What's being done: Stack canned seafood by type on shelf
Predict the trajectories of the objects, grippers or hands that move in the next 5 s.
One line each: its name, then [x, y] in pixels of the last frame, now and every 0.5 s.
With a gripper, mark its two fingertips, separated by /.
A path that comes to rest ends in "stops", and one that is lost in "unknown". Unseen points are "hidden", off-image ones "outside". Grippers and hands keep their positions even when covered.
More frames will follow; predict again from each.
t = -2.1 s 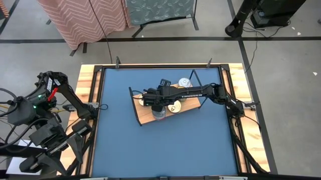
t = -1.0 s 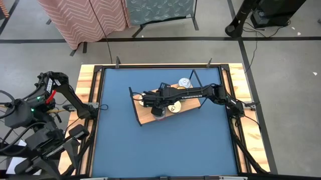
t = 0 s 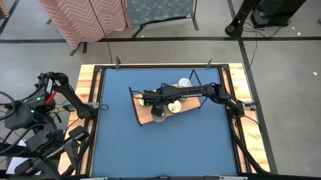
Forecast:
robot's left gripper: [76, 171]/outside [76, 171]/outside [76, 171]/outside [65, 161]/[49, 174] [75, 137]/[62, 147] [85, 120]/[74, 129] [96, 116]/[90, 125] [96, 116]/[93, 130] [96, 121]/[93, 136] [103, 96]/[102, 110] [107, 90]/[108, 103]
robot's right gripper: [158, 104]/[161, 95] [157, 102]/[160, 94] [152, 99]/[155, 93] [152, 108]/[152, 108] [198, 120]/[198, 119] [211, 119]/[211, 119] [210, 136]/[210, 136] [186, 136]/[186, 136] [178, 114]/[178, 113] [183, 111]/[183, 110] [183, 115]/[183, 114]

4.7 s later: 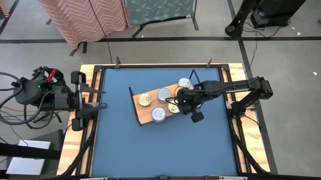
robot's left gripper: [106, 93]/[106, 107] [106, 87]/[107, 100] [106, 87]/[107, 101] [108, 89]/[108, 103] [108, 89]/[108, 103] [108, 89]/[108, 103] [108, 90]/[108, 104] stops
robot's right gripper: [184, 110]/[184, 110] [183, 114]/[183, 114] [182, 116]/[179, 110] [180, 119]/[176, 110] [179, 118]/[176, 109] [179, 120]/[177, 112] [178, 120]/[177, 109] [177, 119]/[176, 111] [177, 118]/[177, 118] [176, 116]/[176, 116] [173, 113]/[173, 113]

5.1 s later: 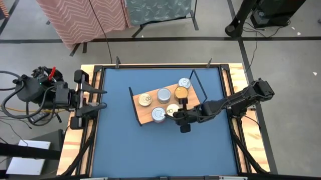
robot's left gripper: [108, 93]/[107, 106] [108, 94]/[107, 107] [107, 98]/[105, 112] [108, 99]/[106, 112] [107, 100]/[105, 114] [108, 102]/[105, 116] [107, 105]/[104, 119] [108, 106]/[105, 120] stops
robot's right gripper: [174, 114]/[174, 114] [176, 124]/[178, 120] [174, 122]/[178, 121] [179, 123]/[183, 123] [178, 120]/[182, 121] [174, 120]/[180, 123] [174, 114]/[181, 117] [169, 114]/[174, 119] [170, 113]/[174, 117] [171, 113]/[173, 115] [171, 116]/[173, 118]

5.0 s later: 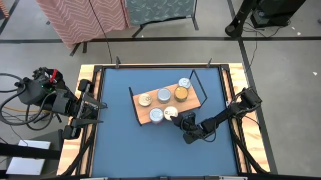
pale gold pull-tab can: [171, 114] [173, 108] [163, 96] [155, 90] [151, 95] [148, 99] [147, 98] [146, 96] [144, 95] stops
robot's left gripper: [108, 108]/[104, 122] [108, 108]/[104, 122] [108, 108]/[104, 122] [114, 102]/[113, 114] [116, 95]/[116, 107] [116, 97]/[116, 109] [116, 97]/[116, 109] [119, 100]/[118, 113] [119, 100]/[117, 113] [118, 103]/[116, 116] [118, 103]/[116, 116]
robot's right gripper: [171, 116]/[173, 118] [173, 111]/[176, 112] [165, 102]/[167, 104] [155, 92]/[156, 92] [152, 101]/[155, 104] [148, 100]/[151, 103] [147, 97]/[150, 100] [147, 96]/[151, 100] [144, 96]/[147, 100] stops

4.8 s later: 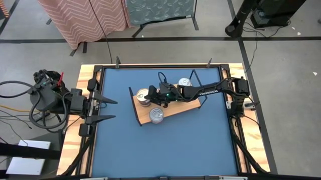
robot's left gripper: [118, 103]/[116, 116] [118, 103]/[116, 116] [118, 104]/[116, 117] [118, 106]/[115, 120] [118, 109]/[115, 122] [118, 110]/[114, 123] [104, 117]/[99, 125] [96, 115]/[95, 116] [102, 119]/[102, 119] [114, 136]/[114, 136] [114, 141]/[114, 141]
robot's right gripper: [144, 96]/[148, 100] [142, 96]/[147, 99] [141, 98]/[147, 101] [142, 98]/[148, 101] [146, 95]/[151, 97] [146, 89]/[151, 90] [177, 85]/[178, 80] [200, 107]/[200, 107] [212, 109]/[212, 109] [209, 114]/[209, 114] [216, 130]/[216, 130]

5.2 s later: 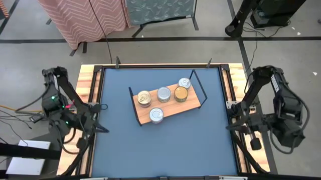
robot's left gripper: [110, 134]/[109, 134] [108, 124]/[108, 124] [105, 118]/[104, 118] [104, 112]/[103, 112] [104, 111]/[104, 111] [105, 112]/[104, 112] [105, 110]/[105, 111] [108, 108]/[108, 109] [108, 117]/[108, 117] [105, 137]/[105, 137] [94, 150]/[94, 150]
robot's right gripper: [226, 129]/[225, 129] [229, 132]/[229, 132] [222, 130]/[222, 130] [225, 143]/[225, 143] [208, 131]/[208, 131] [201, 119]/[201, 119] [200, 118]/[200, 118] [200, 121]/[199, 121] [201, 125]/[201, 124] stops

